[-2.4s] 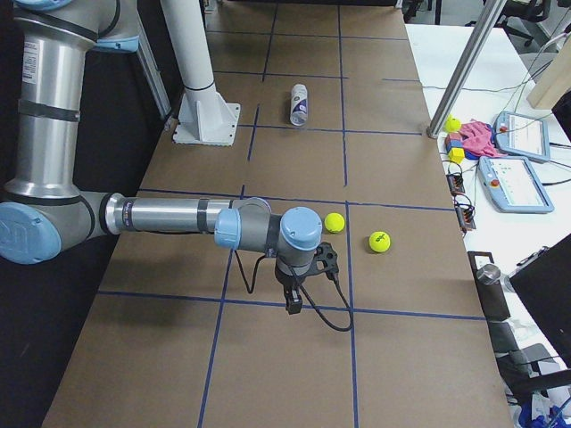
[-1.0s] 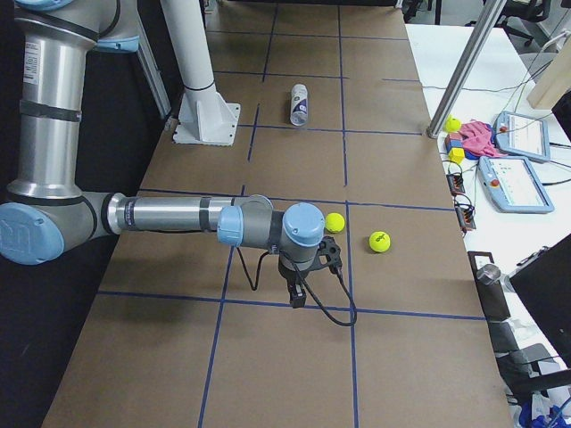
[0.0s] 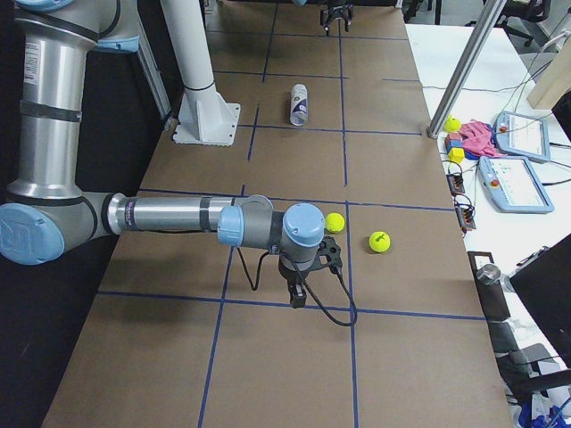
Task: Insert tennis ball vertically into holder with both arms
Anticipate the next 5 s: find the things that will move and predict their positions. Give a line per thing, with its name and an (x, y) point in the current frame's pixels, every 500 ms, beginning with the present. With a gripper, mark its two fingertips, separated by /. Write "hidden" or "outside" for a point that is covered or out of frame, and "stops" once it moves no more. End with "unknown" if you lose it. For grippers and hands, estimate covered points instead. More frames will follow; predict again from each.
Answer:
robot's left gripper: (346, 33)/(329, 37) (334, 63)/(315, 67) (319, 79)/(299, 83) (315, 92)/(295, 95) (312, 101)/(293, 104) (308, 105)/(289, 107) (308, 109)/(289, 111) (309, 113)/(291, 115) (308, 114)/(292, 116) (306, 115)/(294, 116) (309, 110)/(297, 112)

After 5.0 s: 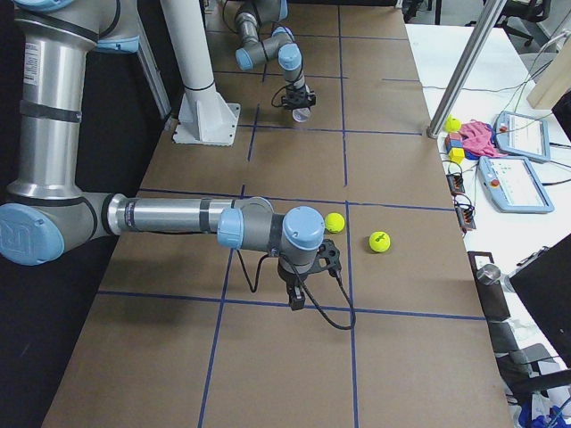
clear tennis ball can: (301, 103) (308, 93) (313, 94) (318, 95) (323, 96) (322, 101) (321, 105) stops
robot's left gripper: (309, 110)/(297, 112) (318, 99)/(304, 103) (323, 95)/(309, 100) (327, 81)/(313, 85) (333, 84)/(320, 88) (333, 90)/(321, 94) (329, 97)/(316, 100) stops
robot's right gripper: (285, 272)/(293, 303) (285, 272)/(293, 303) (286, 271)/(293, 302) (286, 271)/(293, 301) (286, 270)/(294, 301) (286, 270)/(294, 301) (286, 270)/(294, 301) (286, 270)/(294, 301) (293, 265)/(302, 295) (317, 238)/(328, 266) (331, 203)/(340, 226)

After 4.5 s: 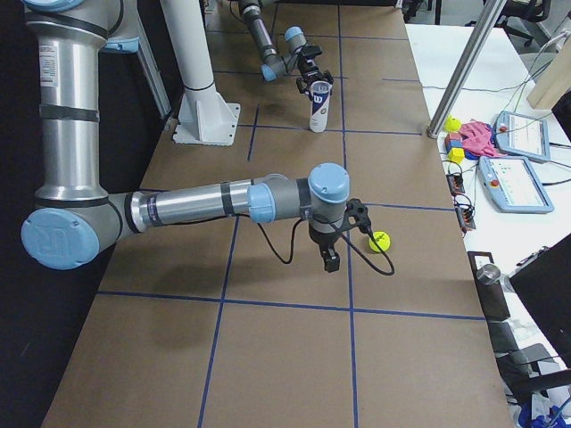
yellow tennis ball: hidden hidden hidden (335, 223) (335, 223) (339, 193) (341, 159) (333, 121) (325, 84) (322, 87) (321, 104)
robot's right gripper: (316, 240)/(327, 268) (331, 204)/(340, 227) (331, 205)/(340, 226) (328, 210)/(338, 230) (328, 217)/(336, 233) (334, 199)/(341, 213) (337, 151)/(339, 165) (329, 100)/(328, 113) (322, 74)/(320, 86) (318, 71)/(315, 82) (316, 74)/(313, 85)

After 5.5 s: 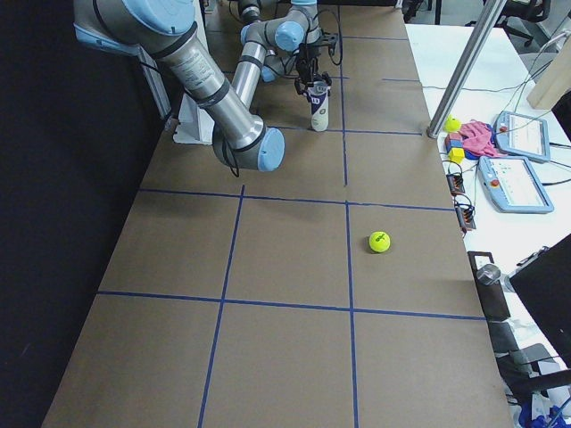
yellow tennis ball with black logo: (379, 242) (379, 242) (379, 242) (379, 242) (379, 242) (379, 242) (379, 242) (379, 241) (379, 240) (380, 227) (382, 193)
robot's right gripper: (315, 72)/(311, 87) (315, 74)/(312, 89) (329, 87)/(330, 103) (348, 120)/(355, 137) (368, 158)/(379, 175) (386, 198)/(401, 215) (383, 221)/(399, 239) (372, 228)/(388, 246) (368, 235)/(383, 252) (374, 228)/(385, 240) (375, 186)/(383, 200)

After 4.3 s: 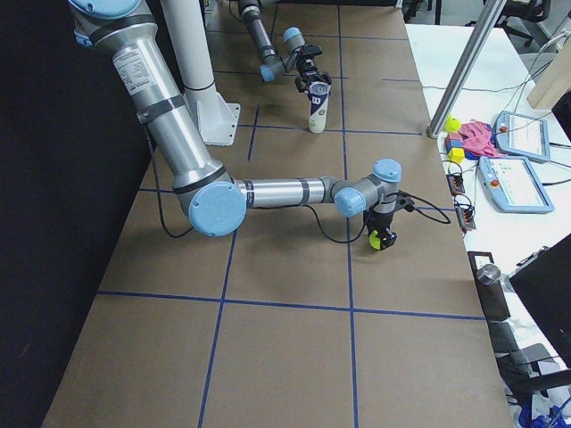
yellow tennis ball with black logo: (379, 240) (382, 206) (367, 159) (343, 110) (327, 82) (320, 76) (317, 77) (318, 84) (318, 92) (318, 100) (318, 109)
robot's right gripper: (371, 236)/(382, 248) (377, 204)/(386, 217) (362, 154)/(367, 168) (337, 104)/(337, 116) (324, 79)/(321, 90) (316, 72)/(314, 83) (315, 72)/(312, 83) (316, 74)/(314, 85) (317, 72)/(314, 85) (318, 70)/(315, 85) (329, 74)/(329, 91)

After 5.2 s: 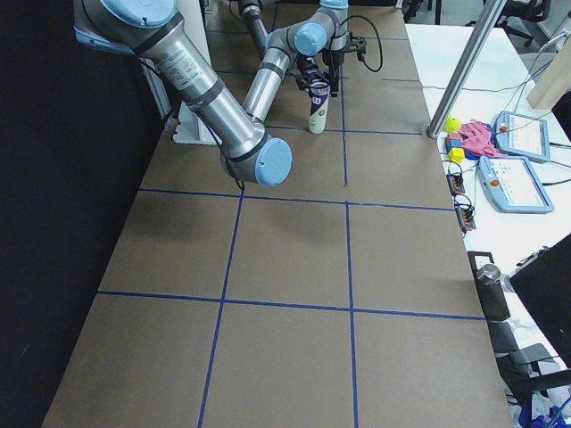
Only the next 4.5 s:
robot's left gripper: (331, 92)/(314, 96) (334, 83)/(317, 87) (351, 69)/(335, 73) (367, 60)/(354, 68) (374, 44)/(362, 56) (372, 30)/(361, 43) (355, 21)/(348, 33) (336, 3)/(334, 11) outside outside
robot's right gripper: (333, 81)/(334, 97) (339, 103)/(343, 119) (347, 133)/(355, 150) (349, 175)/(362, 195) (338, 219)/(354, 243) (322, 257)/(337, 285) (312, 266)/(324, 295) (310, 268)/(321, 298) (307, 271)/(318, 301) (307, 272)/(317, 302)

